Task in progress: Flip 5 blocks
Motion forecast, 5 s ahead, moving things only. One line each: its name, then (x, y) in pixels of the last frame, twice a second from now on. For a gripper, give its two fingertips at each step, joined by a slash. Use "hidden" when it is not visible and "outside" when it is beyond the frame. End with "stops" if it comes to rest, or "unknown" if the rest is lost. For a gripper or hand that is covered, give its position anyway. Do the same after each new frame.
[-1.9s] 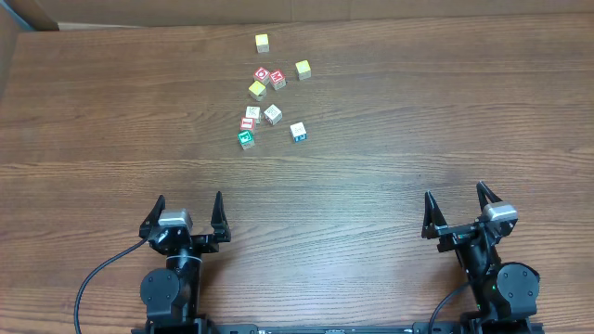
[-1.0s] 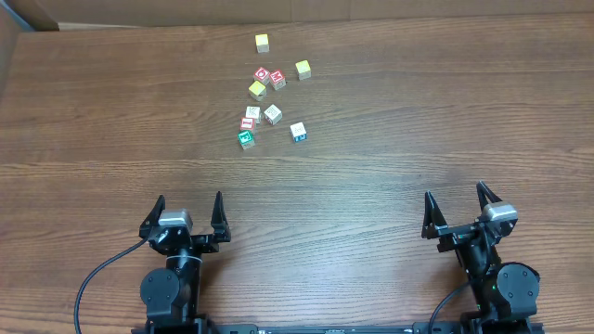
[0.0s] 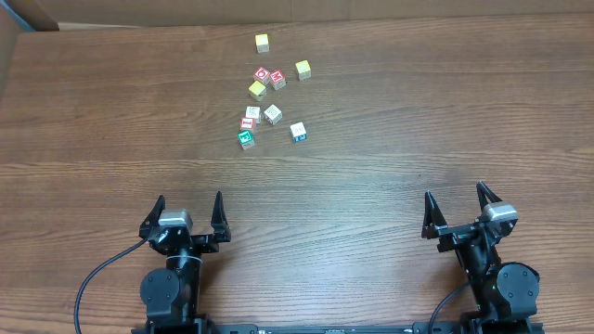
robot's left gripper: (163, 197)/(213, 195) (163, 197)/(213, 195) (163, 197)/(213, 195) (163, 197)/(213, 195) (163, 197)/(213, 195) (155, 197)/(208, 196) (156, 132)/(210, 125) (207, 129)/(207, 129) (207, 131)/(207, 131) (195, 140)/(217, 133) (184, 148)/(228, 134)

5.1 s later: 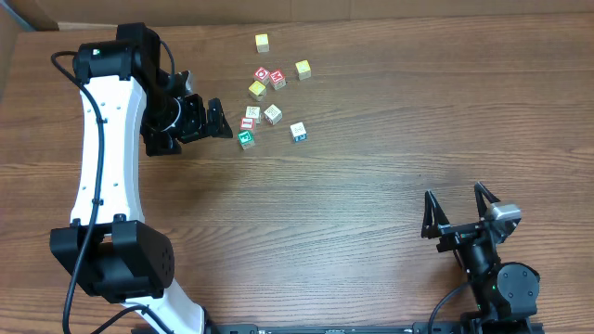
white block with blue side: (298, 132) (298, 132) (298, 132) (298, 132) (298, 132) (298, 132) (299, 133) (304, 139) (306, 142) hidden hidden
robot's left gripper: (184, 148)/(228, 134) (184, 148)/(228, 133) (184, 148)/(228, 133) (184, 138)/(228, 123) (184, 130)/(227, 116) stops
robot's right gripper: (427, 192)/(472, 184) (445, 179)/(490, 175) (447, 103)/(499, 109) (355, 81)/(379, 87) (286, 114)/(316, 110) (285, 112)/(317, 106) (287, 117)/(316, 112) (297, 124)/(315, 121) (298, 126)/(317, 122) (296, 143)/(310, 139) (303, 139)/(313, 137)

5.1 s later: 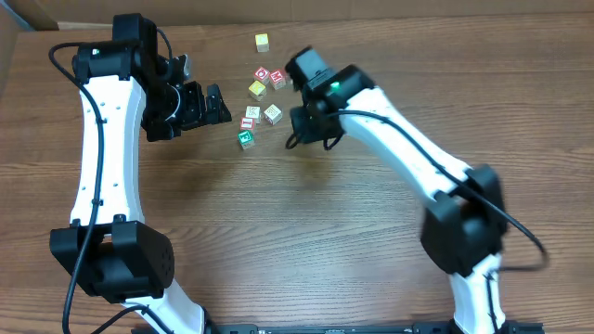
robot's left gripper: (184, 130)/(227, 116) (184, 130)/(227, 116) (184, 130)/(227, 116) (184, 130)/(227, 116) (184, 130)/(227, 116) (184, 130)/(227, 116) (184, 130)/(227, 116) (184, 130)/(227, 116) (184, 130)/(227, 116) (173, 128)/(218, 116) (118, 134)/(171, 131)
robot's right gripper: (303, 133)/(314, 130) (318, 160)/(330, 159) (310, 174)/(321, 174) (311, 168)/(322, 169) (312, 165)/(323, 165) (305, 175)/(315, 175) (303, 178)/(320, 177) (297, 175)/(324, 174) (300, 147)/(334, 147) (301, 107)/(336, 111) (263, 107)/(295, 104)

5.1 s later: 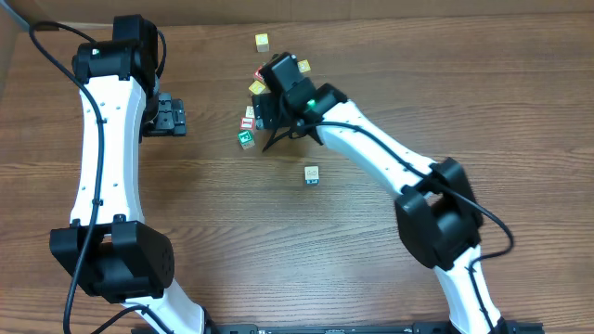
robot's right gripper: (258, 111)/(290, 106) (260, 120)/(285, 106) (264, 117)/(281, 107) (275, 115)/(286, 108) (296, 80)/(310, 77) (318, 115)/(331, 115) (315, 147)/(326, 148) (325, 166)/(336, 167) (329, 170)/(339, 171) (326, 170)/(340, 170) (320, 173)/(341, 174)

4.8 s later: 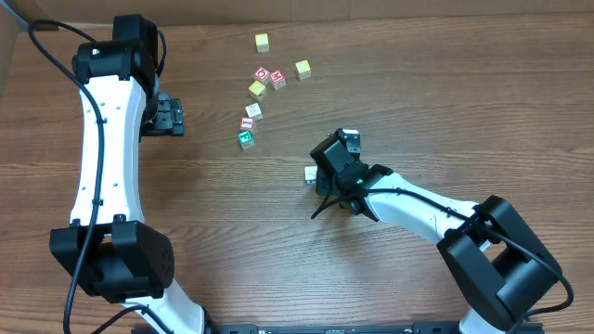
robot's right gripper: (321, 172)/(341, 173) (324, 163)/(348, 164) (360, 155)/(360, 155) (343, 166)/(344, 166) (336, 173)/(341, 174) (333, 173)/(338, 175) (330, 169)/(337, 171) (329, 167)/(338, 169) (361, 143)/(377, 148) (419, 126)/(457, 141) (423, 126)/(462, 141)

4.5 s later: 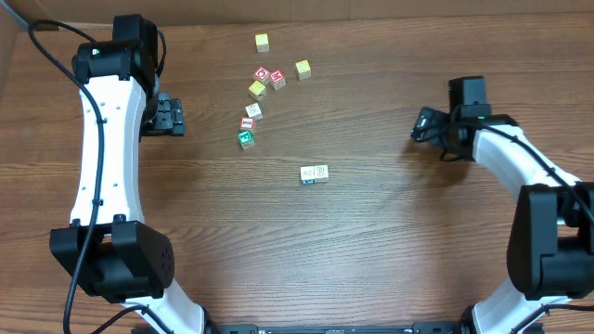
robot's left gripper: (113, 132)/(167, 129) (113, 132)/(167, 129) (131, 84)/(182, 75) (217, 108)/(258, 97) (233, 129)/(263, 123) (242, 141)/(261, 136) (246, 138)/(258, 135) (244, 141)/(258, 139) (242, 137)/(254, 136) (245, 140)/(251, 140) (242, 127)/(251, 126)

